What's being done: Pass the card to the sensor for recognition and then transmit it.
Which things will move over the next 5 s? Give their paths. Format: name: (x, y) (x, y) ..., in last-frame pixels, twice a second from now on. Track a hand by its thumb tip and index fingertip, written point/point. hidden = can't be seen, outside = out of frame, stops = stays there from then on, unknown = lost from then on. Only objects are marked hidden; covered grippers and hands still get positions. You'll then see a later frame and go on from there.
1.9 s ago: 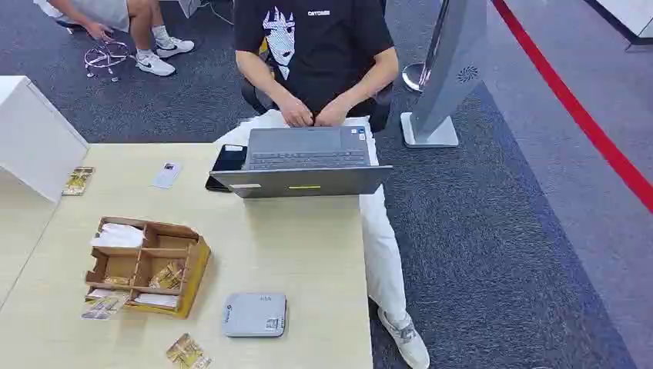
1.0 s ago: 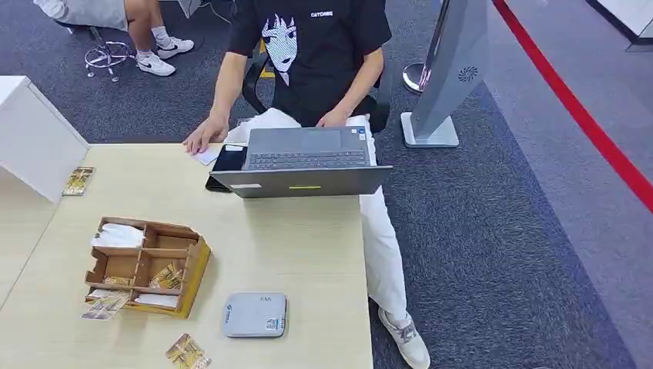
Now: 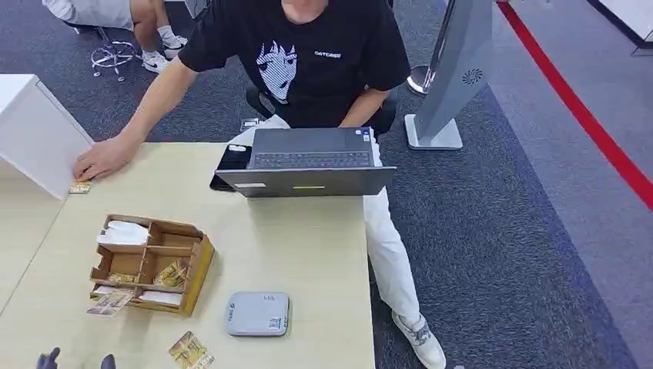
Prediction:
white ID card: hidden hidden hidden hidden (260, 94) (105, 257) (94, 255) (150, 270) (206, 285) (248, 306) (240, 291)
yellow printed card: (83, 179) (59, 163) (137, 294) (150, 305) stops
human hand on the left: (95, 176)/(78, 180) (67, 161)/(48, 153) (142, 282)/(131, 298) (166, 247)/(144, 278) (251, 88)/(249, 96) (107, 243)/(88, 243) (97, 243)/(75, 233) (180, 178)/(166, 177) (263, 114)/(258, 121) (267, 123)/(260, 128) (262, 124)/(255, 129)
human hand on the right: (338, 129)/(342, 139) (339, 130)/(343, 140) (340, 129)/(344, 139) (327, 122)/(326, 134) (270, 87)/(250, 109) (290, 99)/(285, 116) (295, 107)/(289, 122) (282, 93)/(277, 105) (269, 80)/(265, 89) (265, 95)/(267, 102) (234, 80)/(237, 90)
left robot hand: (109, 356)/(56, 349) (123, 317)/(73, 297) (132, 294)/(47, 251) (113, 267)/(77, 217) (105, 262)/(60, 219) (103, 272)/(56, 218) (103, 264)/(85, 241) (160, 280)/(149, 261) (216, 296)/(213, 281) (259, 316)/(255, 303) (249, 298)/(246, 285)
right robot hand: outside outside outside (381, 343)/(398, 353) (379, 337)/(393, 346) (377, 337)/(392, 344) (377, 336)/(392, 343) (377, 334)/(391, 340) (377, 332)/(391, 337) stops

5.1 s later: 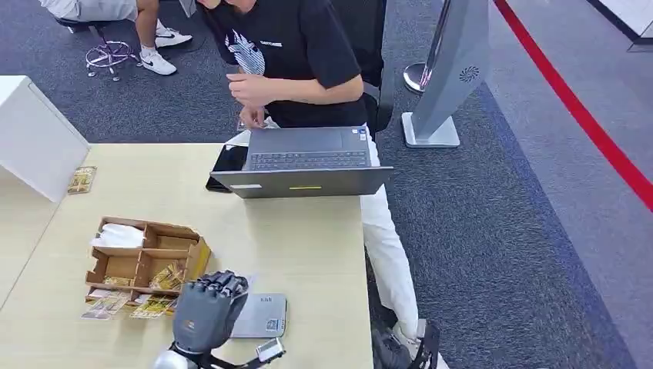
white ID card: (237, 286) (178, 249) (116, 231) (107, 196) (114, 162) (126, 180) stops
yellow printed card: (153, 307) (153, 307) (153, 307) (153, 307) (153, 307) (155, 304) (158, 297) (162, 289) (162, 289) (162, 289) hidden
wooden compartment box: (148, 267) (148, 267) (148, 267) (148, 267) (148, 267) (149, 265) (153, 259) (157, 254) stops
yellow printed card: (106, 305) (106, 305) (106, 305) (106, 305) (106, 305) (108, 302) (112, 293) (116, 285) stops
human hand on the right: (227, 76)/(230, 87) (152, 149)/(138, 168) (133, 221)/(105, 209) (123, 187)/(108, 183) (128, 140)/(130, 157) (142, 151)/(144, 176) (149, 178)/(146, 197) (156, 205)/(149, 219) (184, 108)/(178, 119) (208, 106)/(211, 118) (188, 142)/(186, 155)
left robot hand: (246, 294)/(243, 280) (186, 256)/(181, 244) (122, 235)/(116, 226) (120, 244)/(107, 218) (153, 273)/(143, 226) (182, 296)/(188, 249) (169, 306)/(177, 258) (157, 317)/(165, 268) (142, 319)/(149, 267) (154, 319)/(160, 267) (160, 307)/(163, 269)

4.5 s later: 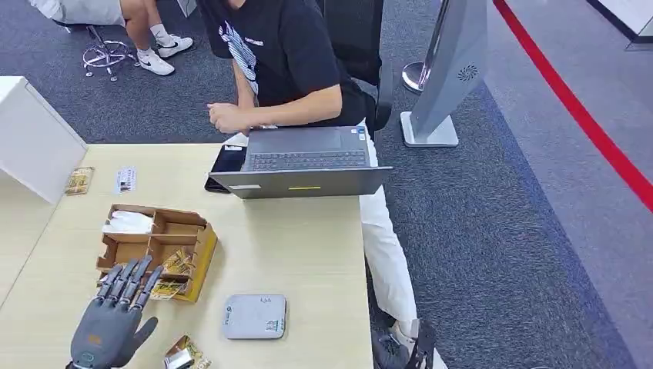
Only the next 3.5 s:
yellow printed card: (162, 289) hidden hidden hidden hidden hidden hidden (75, 182)
human hand on the right: (208, 106)/(211, 118) (188, 142)/(186, 155) (168, 177)/(160, 192) (143, 206)/(135, 224) (98, 207)/(110, 239) (90, 205)/(92, 234) (88, 183)/(87, 209) (73, 149)/(87, 181)
left robot hand: (154, 319)/(160, 267) (160, 307)/(163, 269) (166, 294)/(165, 271) (161, 277)/(158, 266) (117, 239)/(111, 230) (103, 230)/(93, 211) outside outside

